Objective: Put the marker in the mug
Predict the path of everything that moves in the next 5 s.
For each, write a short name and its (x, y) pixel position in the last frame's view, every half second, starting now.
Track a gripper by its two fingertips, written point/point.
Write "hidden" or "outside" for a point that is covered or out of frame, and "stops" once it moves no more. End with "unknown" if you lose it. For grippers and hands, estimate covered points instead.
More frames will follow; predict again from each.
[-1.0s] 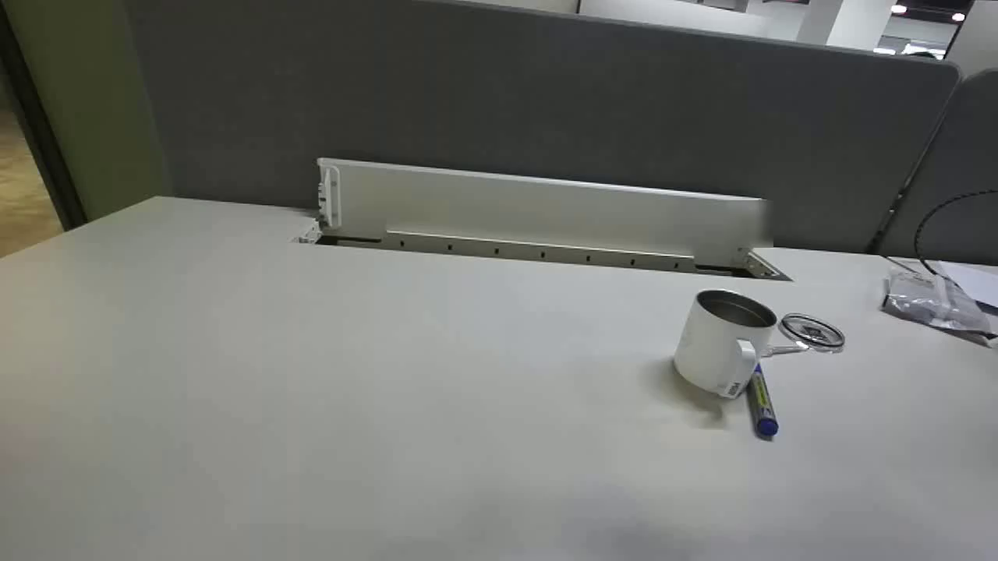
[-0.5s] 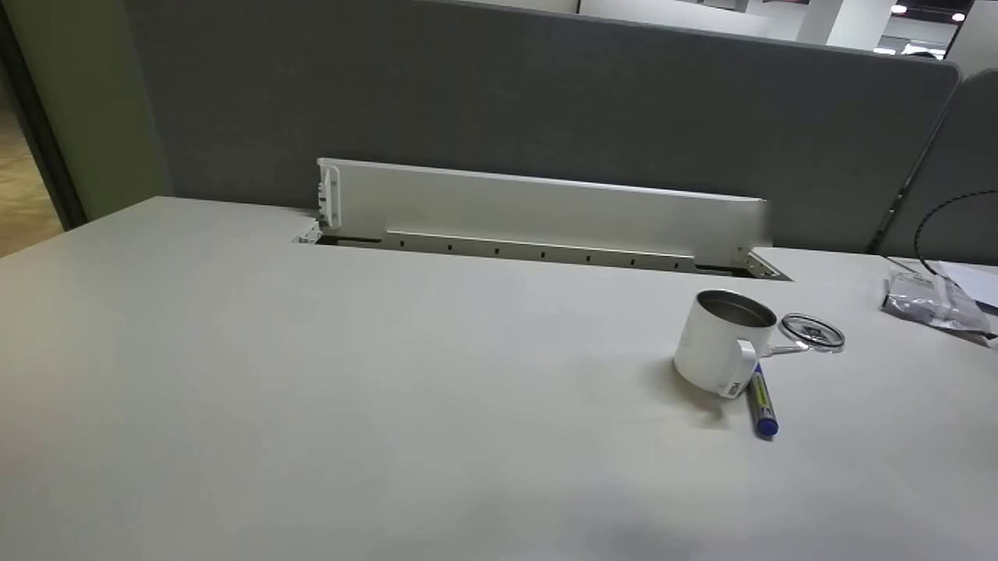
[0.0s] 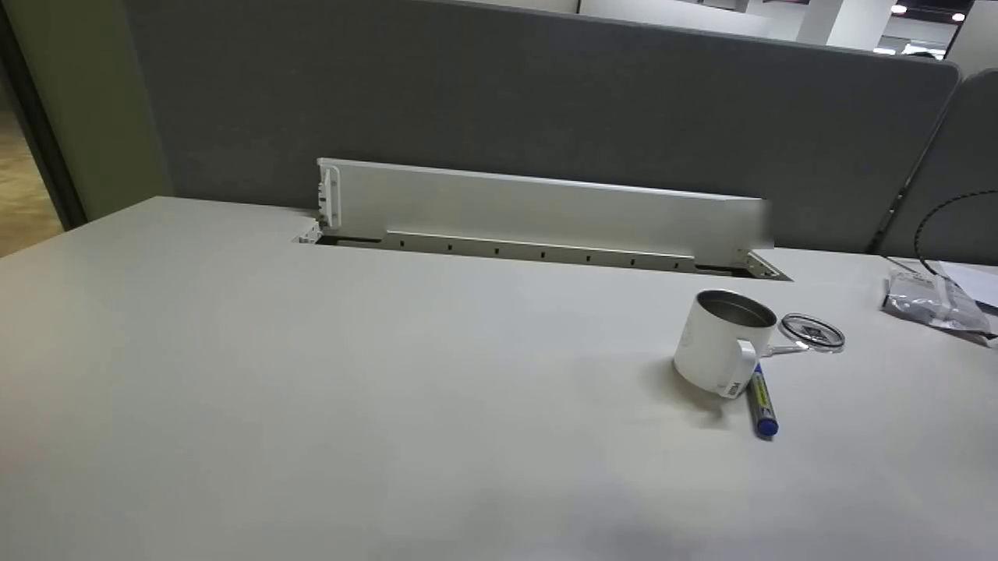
blue marker: (759, 397) (759, 397) (759, 397) (759, 397) (759, 397) (759, 397) (758, 397) (757, 396) (756, 394) (765, 399) (793, 398)
white mug: (724, 343) (724, 343) (724, 343) (724, 343) (724, 343) (720, 341) (716, 340) (706, 335) (697, 329) stops
black robot gripper: outside outside (861, 179)/(943, 204) (853, 200)/(936, 224) (854, 237)/(937, 259) (815, 312)/(894, 326) (775, 386)/(851, 394) (758, 384)/(836, 395) (741, 382)/(821, 396) (750, 392)/(807, 402) (778, 395)/(814, 402)

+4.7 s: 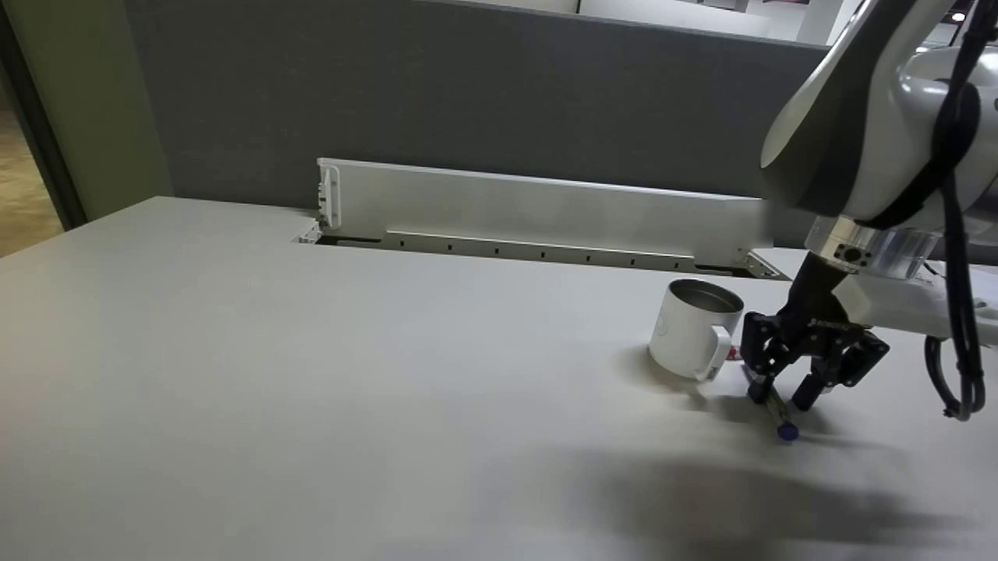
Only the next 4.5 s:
blue marker: (770, 402) (813, 395) (847, 341) (815, 265) (751, 248) (731, 276) (726, 292) (707, 303) (692, 313) (692, 313)
black robot gripper: (756, 397)/(800, 405) (798, 393)/(825, 400) (830, 340)/(852, 346) (797, 262)/(819, 271) (731, 246)/(752, 256) (714, 271)/(734, 281) (714, 284)/(733, 295) (707, 260)/(741, 289) (731, 219)/(794, 266) (771, 213)/(837, 244)

